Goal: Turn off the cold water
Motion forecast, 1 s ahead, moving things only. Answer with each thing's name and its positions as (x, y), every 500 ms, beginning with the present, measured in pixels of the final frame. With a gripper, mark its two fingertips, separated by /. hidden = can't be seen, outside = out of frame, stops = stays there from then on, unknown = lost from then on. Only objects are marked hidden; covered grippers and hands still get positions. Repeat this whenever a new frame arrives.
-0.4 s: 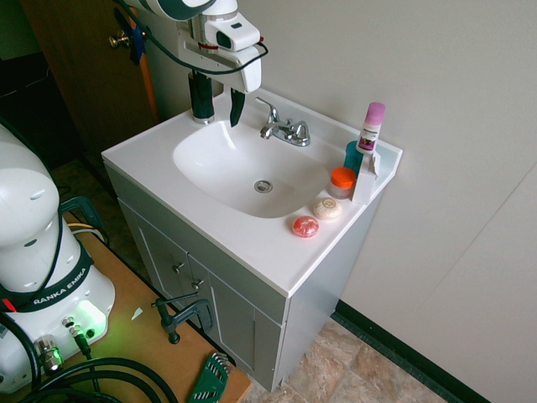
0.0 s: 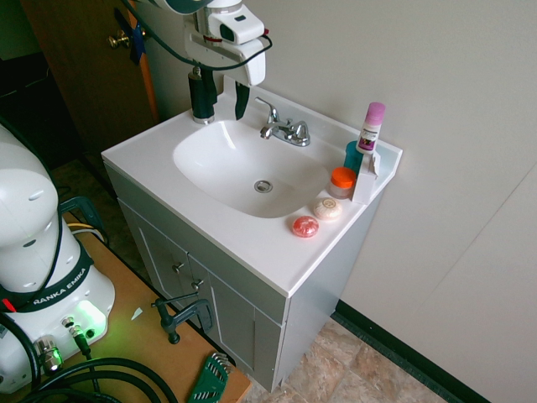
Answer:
gripper: (245, 113)/(222, 98) (298, 119)/(279, 106) (308, 143)/(290, 131)

